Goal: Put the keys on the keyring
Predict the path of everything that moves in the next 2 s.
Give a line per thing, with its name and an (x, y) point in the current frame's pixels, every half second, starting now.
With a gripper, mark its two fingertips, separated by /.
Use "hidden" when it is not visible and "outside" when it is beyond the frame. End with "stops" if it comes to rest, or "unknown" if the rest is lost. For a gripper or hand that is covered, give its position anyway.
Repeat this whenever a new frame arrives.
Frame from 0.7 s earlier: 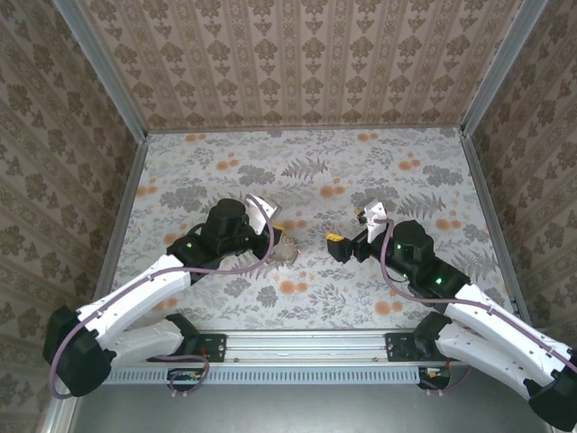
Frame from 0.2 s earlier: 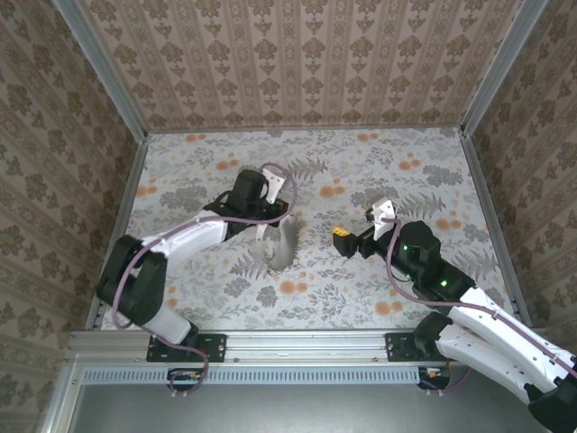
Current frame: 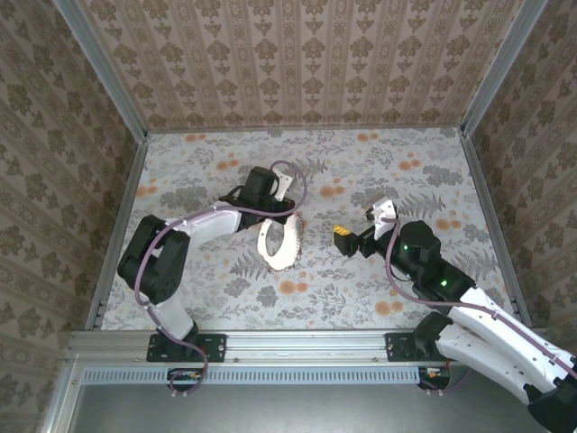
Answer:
robot's left gripper: (291, 206)/(292, 206) (287, 205)/(296, 209) (211, 200)/(243, 204) (163, 220)/(197, 213) (168, 214)/(199, 210)
robot's right gripper: (336, 225)/(366, 205) (347, 216)/(380, 200) (373, 208)/(407, 205) (382, 206)/(415, 205) (388, 202)/(419, 202)

